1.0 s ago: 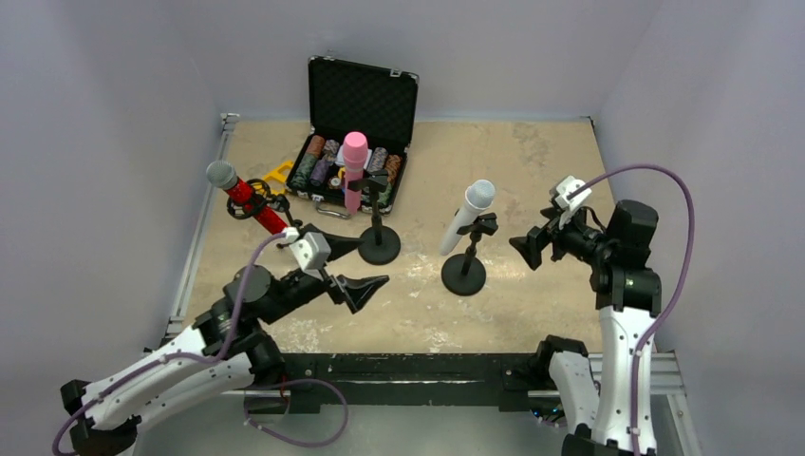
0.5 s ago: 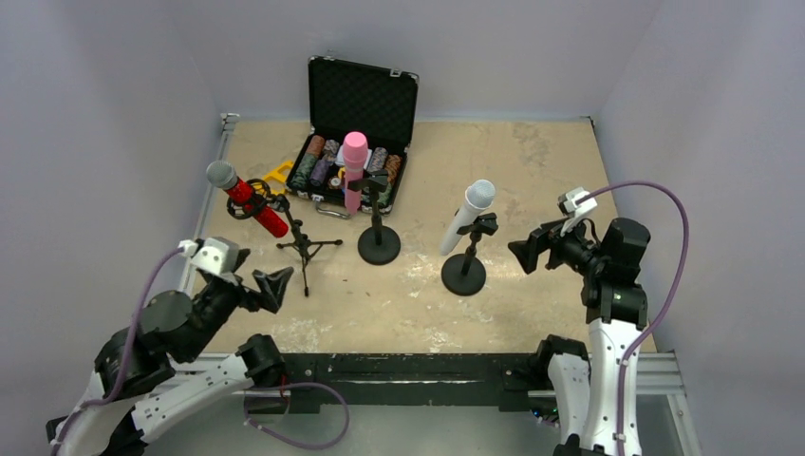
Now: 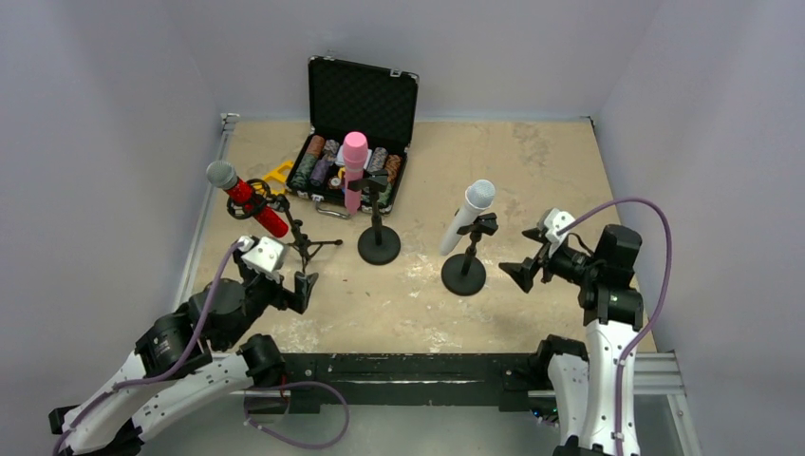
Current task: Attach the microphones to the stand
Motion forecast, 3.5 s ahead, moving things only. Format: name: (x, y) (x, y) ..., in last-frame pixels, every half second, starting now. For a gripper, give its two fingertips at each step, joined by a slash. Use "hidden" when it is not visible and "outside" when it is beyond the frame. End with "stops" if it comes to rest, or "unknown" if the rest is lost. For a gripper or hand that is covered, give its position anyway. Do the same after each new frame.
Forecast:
white microphone: (468, 214) (468, 214) (463, 207) (449, 179) (422, 128) (429, 137) stops
black round-base microphone stand: (467, 261) (467, 261) (467, 257) (457, 230) (437, 181) stops
robot's right gripper: (500, 263)/(522, 232) (486, 267)/(496, 234) (466, 249)/(468, 233) (453, 213)/(453, 211) (428, 164)/(429, 162) (436, 168)/(439, 153) (474, 196)/(486, 171) (501, 226)/(531, 199)

